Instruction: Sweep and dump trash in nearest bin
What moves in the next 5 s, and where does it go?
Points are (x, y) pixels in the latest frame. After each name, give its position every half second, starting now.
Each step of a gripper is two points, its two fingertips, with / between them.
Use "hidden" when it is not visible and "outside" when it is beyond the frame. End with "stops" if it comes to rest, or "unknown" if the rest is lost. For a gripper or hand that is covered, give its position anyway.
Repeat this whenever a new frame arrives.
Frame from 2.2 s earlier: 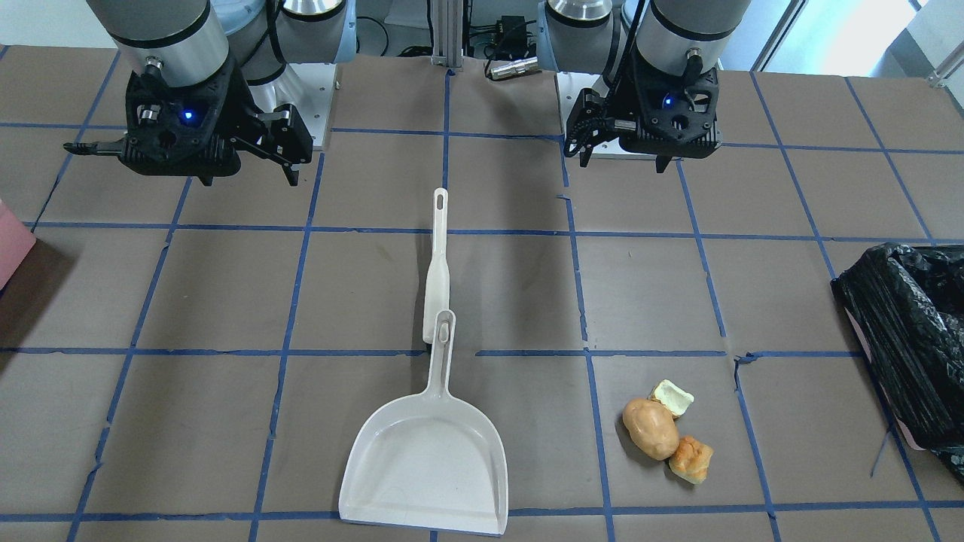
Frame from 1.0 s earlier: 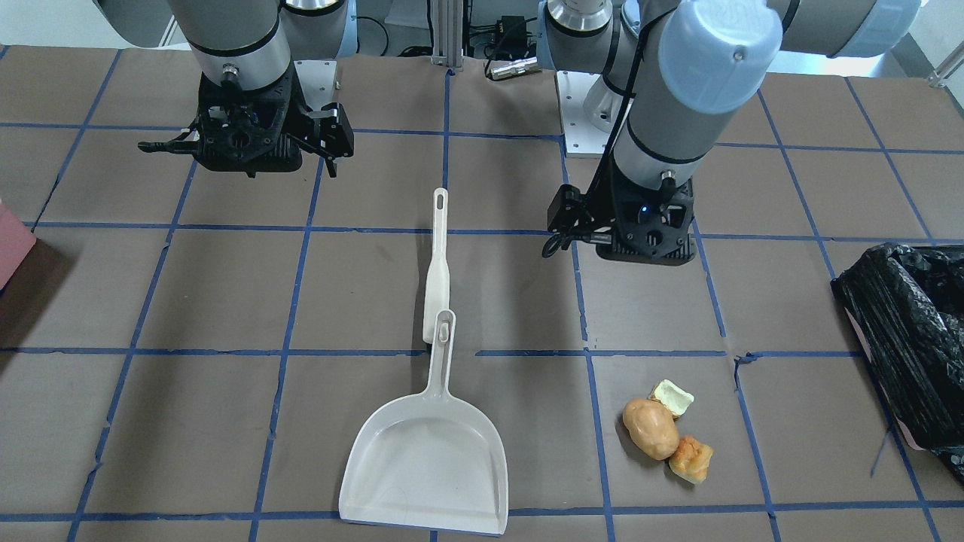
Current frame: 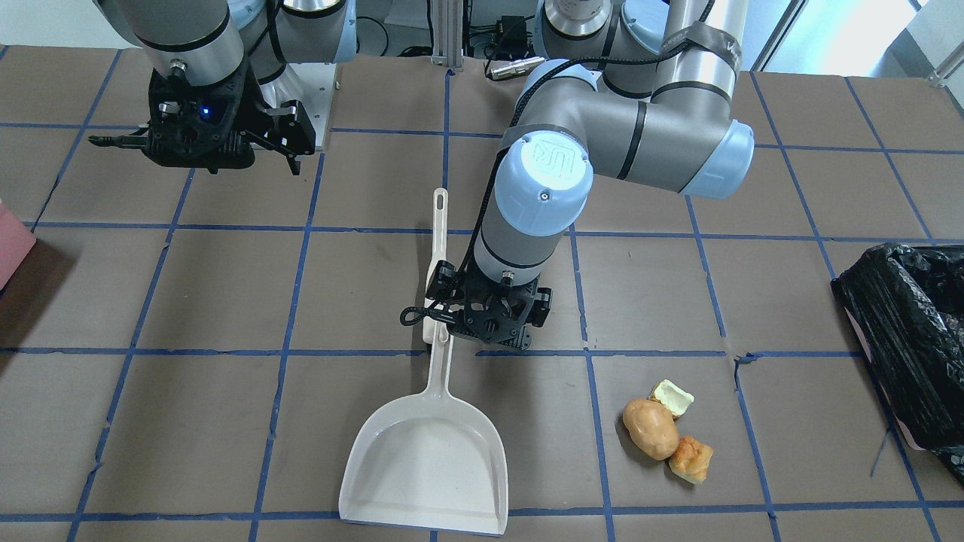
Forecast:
white dustpan: (426, 449) (426, 449) (426, 449) (426, 449) (425, 450) (422, 453) (435, 456) (515, 466) (606, 467) (735, 446) (811, 421)
robot's left gripper: (509, 324)/(448, 308) (477, 335)/(419, 318) (469, 335)/(413, 320) (468, 335)/(415, 325) (463, 343)/(415, 333) (452, 344)/(432, 340) (452, 347)/(432, 344) (484, 355)/(462, 352) (602, 346)/(578, 345) (728, 323)/(703, 320) (826, 295)/(800, 291)
robot's right gripper: (293, 171)/(217, 168) (291, 171)/(215, 169) (292, 171)/(216, 169) (293, 171)/(217, 169) (294, 171)/(218, 168) (294, 170)/(217, 168) (293, 170)/(217, 168) (293, 169)/(217, 166) (303, 170)/(227, 167) (368, 178)/(297, 172) (428, 175)/(363, 168)

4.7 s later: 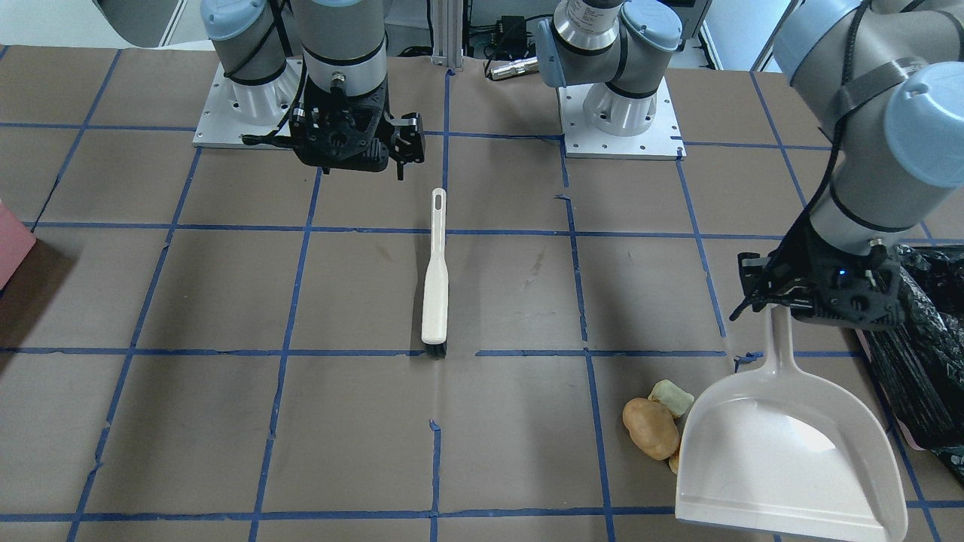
white dustpan: (788, 437) (827, 411) (838, 397) (831, 392) (829, 391) (833, 398) (837, 404) (842, 404) (839, 406) (834, 410) (830, 413)
robot's left gripper: (777, 310)/(751, 307) (851, 286)/(825, 280) (892, 273)/(868, 263) (912, 288)/(890, 275) (920, 313)/(901, 297) (939, 336)/(922, 318) (952, 343)/(935, 325) (959, 349)/(943, 330) (962, 350)/(948, 331) (948, 364)/(933, 345) (947, 369)/(932, 349)
robot's right gripper: (397, 177)/(329, 170) (446, 177)/(383, 169) (469, 185)/(412, 170) (472, 191)/(417, 175) (472, 193)/(416, 176) (473, 196)/(419, 178) (473, 207)/(421, 193) (466, 213)/(415, 205) stops

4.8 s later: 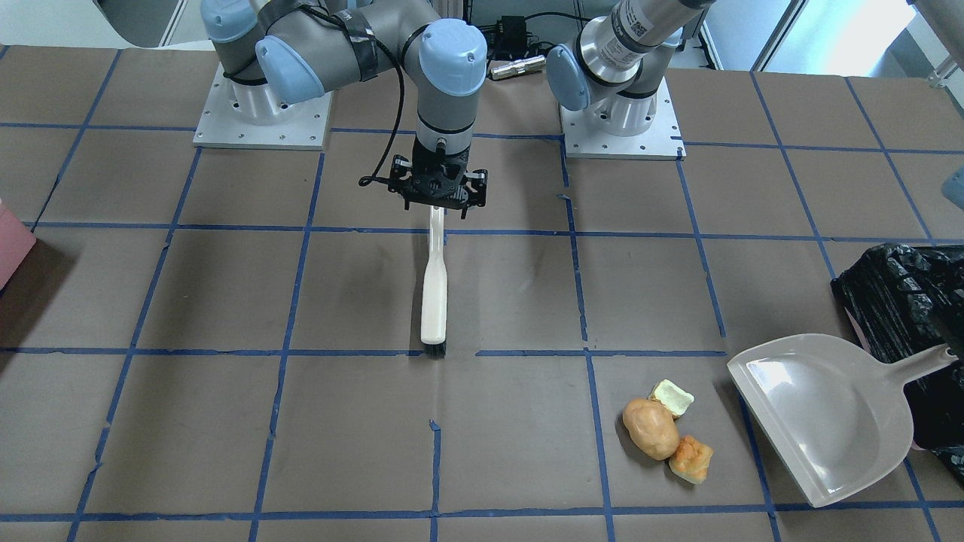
white dustpan: (830, 413) (829, 414) (829, 416) (828, 417) (828, 417) (828, 417) (828, 418) (828, 418) (818, 416) (806, 413) (794, 410)
white brush with black bristles: (437, 279) (437, 279) (437, 279) (433, 279) (426, 280) (427, 283) (433, 288) (439, 293) (463, 311) (493, 332) (522, 353)
robot's left gripper: (946, 368)/(931, 348) (948, 370)/(933, 350) (947, 372)/(932, 352) (946, 372)/(931, 353) (945, 373)/(930, 353) (946, 373)/(931, 353) (946, 373)/(931, 354) (945, 373)/(930, 353) (946, 371)/(933, 351) (934, 371)/(922, 351) (915, 376)/(904, 356)
robot's right gripper: (461, 215)/(410, 206) (460, 211)/(410, 203) (457, 215)/(409, 207) (455, 215)/(411, 208) (445, 216)/(425, 212) (442, 217)/(428, 215) (441, 218)/(427, 216) (454, 223)/(439, 221) (478, 236)/(461, 236) (503, 256)/(486, 256) (524, 271)/(507, 271)

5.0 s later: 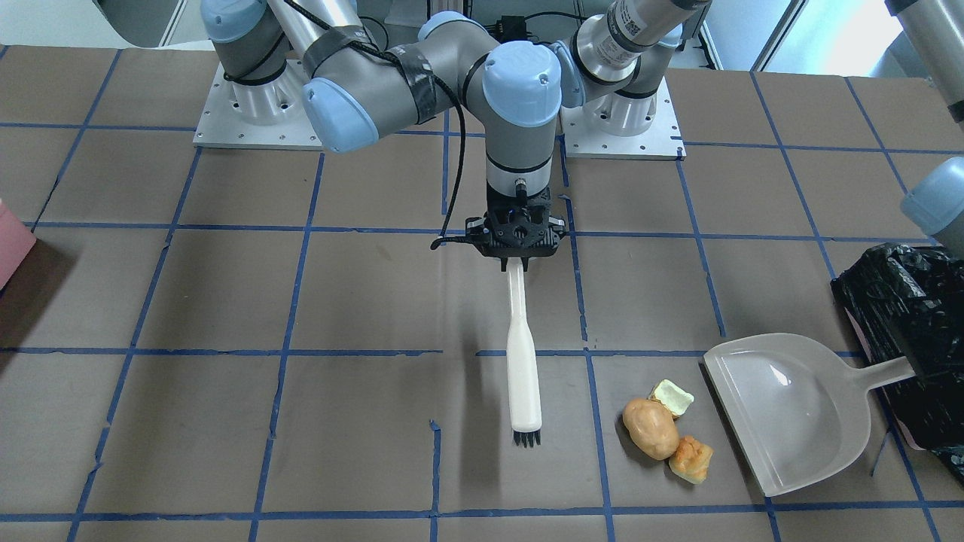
white dustpan: (794, 410) (791, 409) (787, 408) (781, 406) (775, 404) (771, 406) (766, 409) (762, 411) (754, 412) stops
white brush with black bristles: (521, 352) (554, 376) (585, 398) (603, 407) (618, 414) (624, 416) (629, 417) (635, 418) (649, 417) (663, 413) (677, 406)
brown potato: (649, 428) (649, 428) (649, 428) (651, 428) (653, 428) (657, 428) (661, 428) (666, 428) (685, 431) (702, 431) (717, 428)
orange-crusted bread piece: (690, 459) (690, 459) (690, 459) (690, 459) (690, 459) (692, 460) (694, 460) (697, 462) (705, 472) (711, 477) (714, 476)
robot's left gripper: (916, 376)/(904, 356) (909, 377)/(897, 357) (907, 377)/(896, 357) (907, 377)/(895, 357) (890, 375)/(880, 356) (884, 382)/(874, 362) (882, 385)/(871, 365) (880, 385)/(870, 365) (871, 385)/(861, 366) (864, 386)/(853, 366) (864, 385)/(853, 365)
robot's right gripper: (523, 270)/(505, 270) (557, 292)/(540, 292) (578, 318)/(562, 318) (592, 329)/(577, 329) (604, 335)/(589, 336) (605, 336)/(589, 337) (610, 337)/(594, 337) (621, 340)/(605, 341) (633, 339)/(618, 340) (642, 338)/(626, 339) (651, 332)/(636, 334)

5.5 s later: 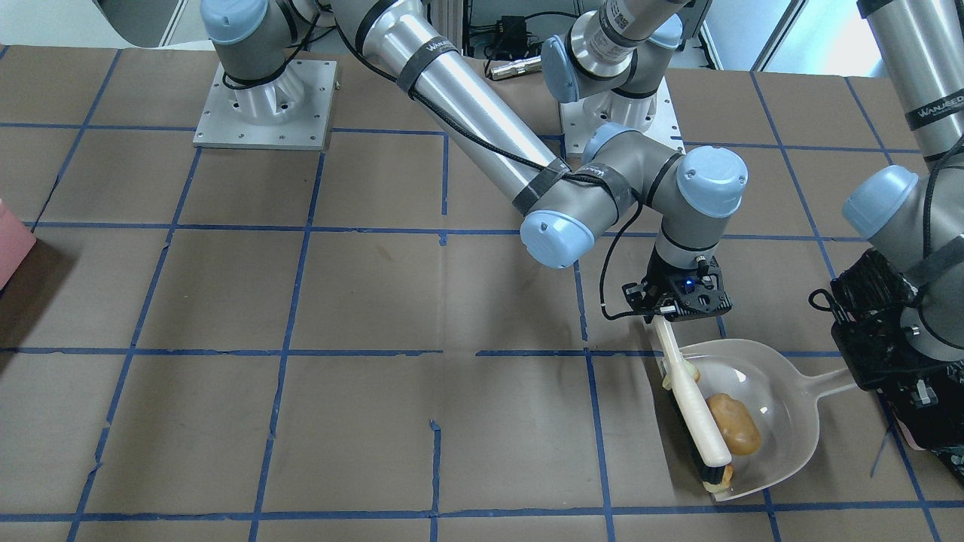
white dustpan: (750, 414) (747, 414) (743, 414) (739, 413) (735, 412) (734, 412) (734, 411) (753, 400) (783, 382) (840, 340) (909, 289)
white brush with black bristles: (691, 399) (701, 391) (706, 388) (708, 387) (708, 387) (699, 384) (690, 382) (625, 374) (528, 364) (481, 349) (456, 331)
brown potato: (732, 425) (741, 419) (744, 417) (744, 416) (744, 415) (743, 415) (742, 414) (761, 401) (792, 380) hidden hidden
pale green scrap: (681, 376) (681, 370) (680, 368) (678, 368) (676, 369) (676, 370) (676, 370) (693, 359) (720, 341) (785, 307) (868, 265)
orange-crusted bread piece: (717, 474) (721, 470) (722, 467) (721, 466) (721, 465) (725, 459) (729, 454) (751, 440) (784, 422) hidden hidden
robot's left gripper: (865, 385)/(854, 365) (863, 384)/(852, 364) (850, 389)/(839, 369) (847, 387)/(837, 368) (845, 384)/(835, 365) (842, 384)/(832, 365) (842, 382)/(831, 363) (861, 372)/(850, 353) (890, 346)/(876, 327) (954, 286)/(937, 267) outside
robot's right gripper: (662, 321)/(647, 323) (673, 312)/(658, 315) (676, 309)/(661, 312) (676, 309)/(661, 312) (679, 309)/(663, 312) (690, 300)/(673, 303) (680, 293)/(662, 296) (609, 292)/(591, 293) (531, 282)/(514, 280) (488, 273)/(472, 270) (464, 261)/(448, 258)

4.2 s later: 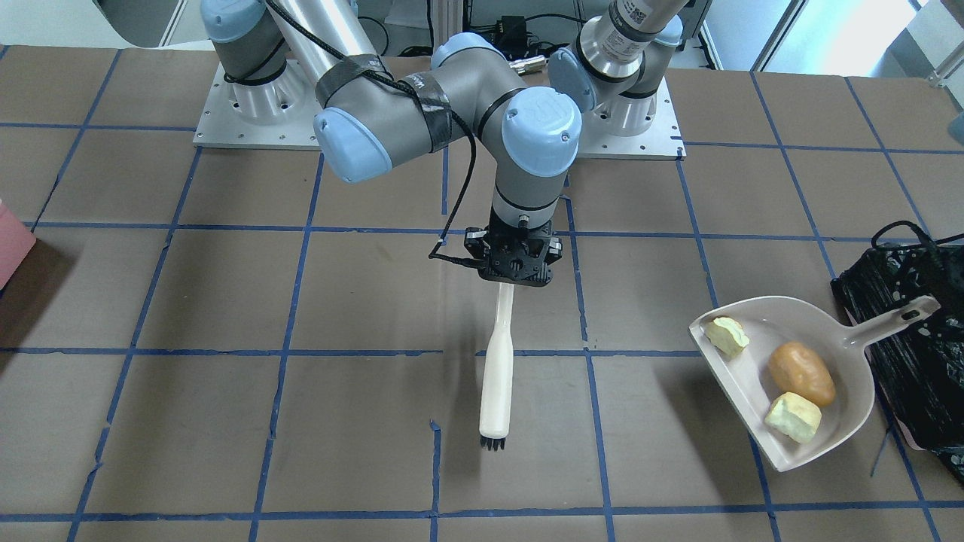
white dustpan: (792, 376) (861, 325) (930, 274) hidden hidden hidden hidden hidden hidden hidden hidden
white brush with black bristles: (499, 361) (474, 343) (449, 325) (441, 309) (450, 296) (458, 283) (451, 283) (444, 283) stops
pale green scrap: (728, 336) (810, 294) (893, 252) hidden hidden hidden hidden hidden hidden hidden hidden
robot's left gripper: (901, 330)/(886, 311) outside outside outside outside outside outside outside outside outside outside
robot's right gripper: (513, 278)/(497, 276) (482, 271)/(466, 268) (456, 254)/(441, 251) (462, 232)/(447, 230) (475, 220)/(460, 218) (468, 216)/(453, 214) (460, 213)/(445, 211) (458, 216)/(442, 214) (464, 219)/(434, 215) (475, 223)/(432, 217) (489, 224)/(435, 218)

